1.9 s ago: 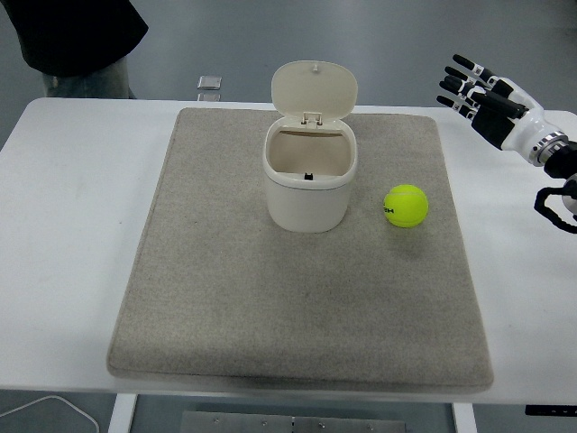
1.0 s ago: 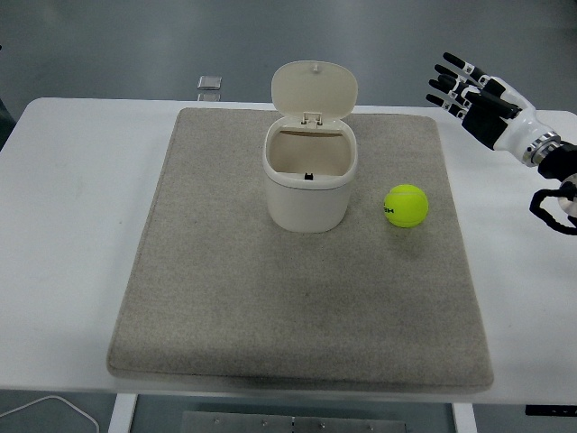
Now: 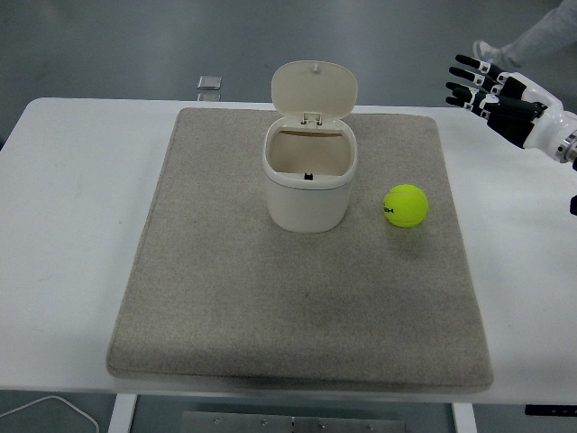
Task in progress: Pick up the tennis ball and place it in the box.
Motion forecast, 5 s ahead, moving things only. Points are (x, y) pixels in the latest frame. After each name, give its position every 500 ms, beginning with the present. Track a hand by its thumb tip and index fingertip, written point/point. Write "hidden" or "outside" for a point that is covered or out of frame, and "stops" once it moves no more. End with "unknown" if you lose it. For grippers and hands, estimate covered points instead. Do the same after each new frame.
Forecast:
yellow tennis ball: (406, 206) (406, 206) (406, 206) (406, 206) (406, 206) (406, 206) (407, 207) (399, 207) (418, 187) (415, 156) (375, 133)
black and white robot hand: (453, 92)/(456, 57) (429, 125)/(425, 76) (414, 168)/(396, 113) (416, 202)/(382, 144) (418, 224)/(383, 168) (412, 233)/(379, 180) (415, 229)/(387, 190) (407, 228)/(379, 190) (424, 209)/(398, 169) (423, 181)/(394, 137) (384, 161)/(352, 113)

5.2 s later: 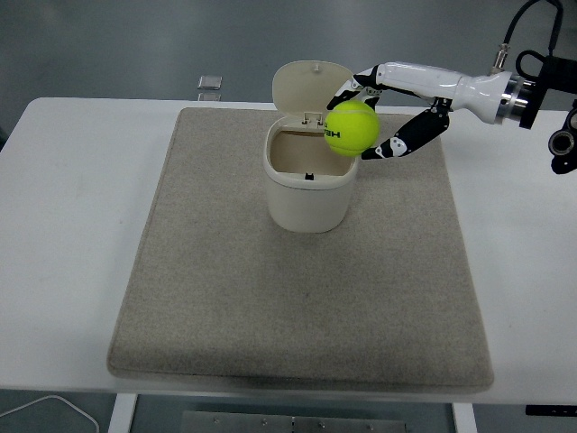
yellow tennis ball: (352, 128) (336, 134) (336, 134) (339, 137) (339, 139) (325, 150) (296, 172) (291, 183) stops
black and white robot hand: (362, 156)/(327, 107) (345, 160)/(314, 113) (345, 160)/(314, 114) (347, 164)/(316, 117) (348, 165)/(314, 112) (349, 165)/(313, 107) (353, 164)/(316, 109) (398, 171)/(357, 113) (415, 118)/(402, 68) (404, 107)/(411, 66) (412, 104)/(424, 68)

